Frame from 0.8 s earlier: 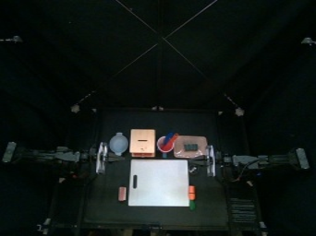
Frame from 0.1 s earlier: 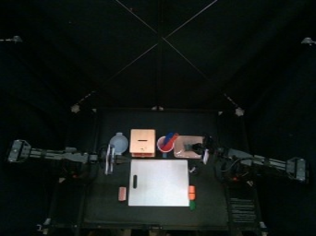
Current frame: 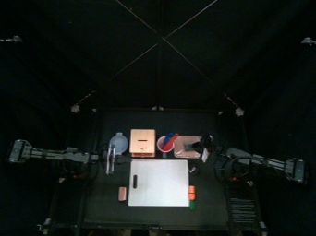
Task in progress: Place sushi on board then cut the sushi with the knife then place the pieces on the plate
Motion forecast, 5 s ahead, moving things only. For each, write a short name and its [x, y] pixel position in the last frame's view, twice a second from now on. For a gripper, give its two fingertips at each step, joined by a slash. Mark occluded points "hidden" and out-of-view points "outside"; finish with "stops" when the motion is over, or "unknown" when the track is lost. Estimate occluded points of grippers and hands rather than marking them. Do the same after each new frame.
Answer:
dark green sushi roll: [191, 147] [191, 147] [191, 147] [191, 147] [191, 147] [190, 146] [188, 149] [183, 158] [179, 165] [172, 170] [168, 173]
robot's right gripper: [192, 147]/[192, 147] [192, 152]/[195, 141] [193, 151]/[196, 141] [193, 152]/[195, 142] [193, 152]/[196, 142] [194, 152]/[195, 144] [192, 156]/[194, 148] [185, 163]/[189, 156] [182, 170]/[187, 165] [174, 175]/[181, 170] [168, 175]/[176, 172]

